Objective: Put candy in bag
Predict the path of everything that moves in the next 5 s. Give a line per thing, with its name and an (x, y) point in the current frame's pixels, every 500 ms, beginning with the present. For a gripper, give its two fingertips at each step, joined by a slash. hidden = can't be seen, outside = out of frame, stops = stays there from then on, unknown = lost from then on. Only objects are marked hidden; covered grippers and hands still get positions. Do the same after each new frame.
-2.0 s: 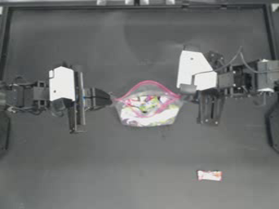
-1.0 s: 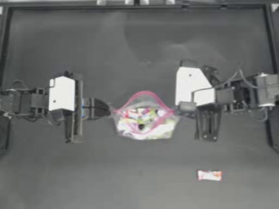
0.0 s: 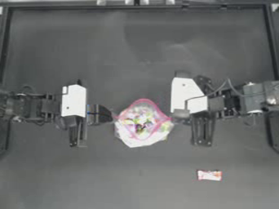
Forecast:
left gripper: (117, 116)/(117, 118) (118, 119)/(118, 121) (119, 121)/(119, 123) (120, 122)/(120, 124) stops
right gripper: (168, 118)/(168, 120) (167, 122)/(167, 124) (166, 123)/(166, 126) (166, 124)/(166, 126) (166, 124)/(166, 127) (166, 116)/(166, 135) (169, 114)/(168, 135) (182, 110)/(181, 135) (200, 106)/(200, 133) (219, 103)/(219, 133) (228, 126)/(226, 153)

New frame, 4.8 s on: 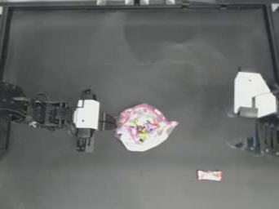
white and pink wrapped candy: (210, 175) (210, 175) (210, 175) (210, 175) (210, 175) (210, 175) hidden hidden hidden hidden (191, 145)
right gripper: (228, 115)/(226, 142) (228, 137)/(226, 164) (215, 155)/(214, 180) (207, 161)/(205, 186) (202, 164)/(200, 188) (199, 164)/(198, 186) (199, 167)/(197, 183) (199, 174)/(199, 180) (195, 166)/(195, 170) (190, 155)/(190, 159) (185, 144)/(184, 148)

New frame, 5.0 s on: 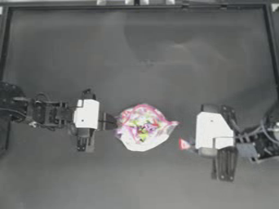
white and pink wrapped candy: (191, 145) (168, 135) (144, 124) (140, 124) (138, 124) (138, 125) (138, 125) (138, 125) (138, 125) (137, 125) (134, 124)
left gripper: (121, 123)/(121, 125) (121, 123)/(121, 125) (122, 123)/(122, 125) (122, 123)/(122, 125) (122, 123)/(122, 125) (122, 123)/(122, 125) (122, 123)/(122, 125) (123, 122)/(123, 125) (123, 122)/(123, 124) (123, 119)/(123, 121) (119, 117)/(119, 119)
right gripper: (185, 144)/(184, 148) (162, 133)/(162, 137) (139, 122)/(139, 126) (136, 122)/(136, 126) (134, 122)/(134, 126) (135, 111)/(133, 132) (135, 104)/(132, 128) (136, 100)/(133, 124) (138, 97)/(135, 122) (140, 95)/(137, 122) (142, 94)/(140, 122)

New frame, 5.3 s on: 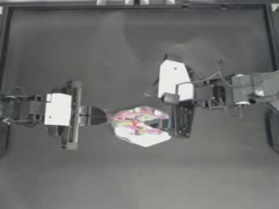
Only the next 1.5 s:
left gripper: (114, 116)/(114, 118) (110, 116)/(110, 119) (110, 114)/(110, 122) (111, 104)/(110, 134)

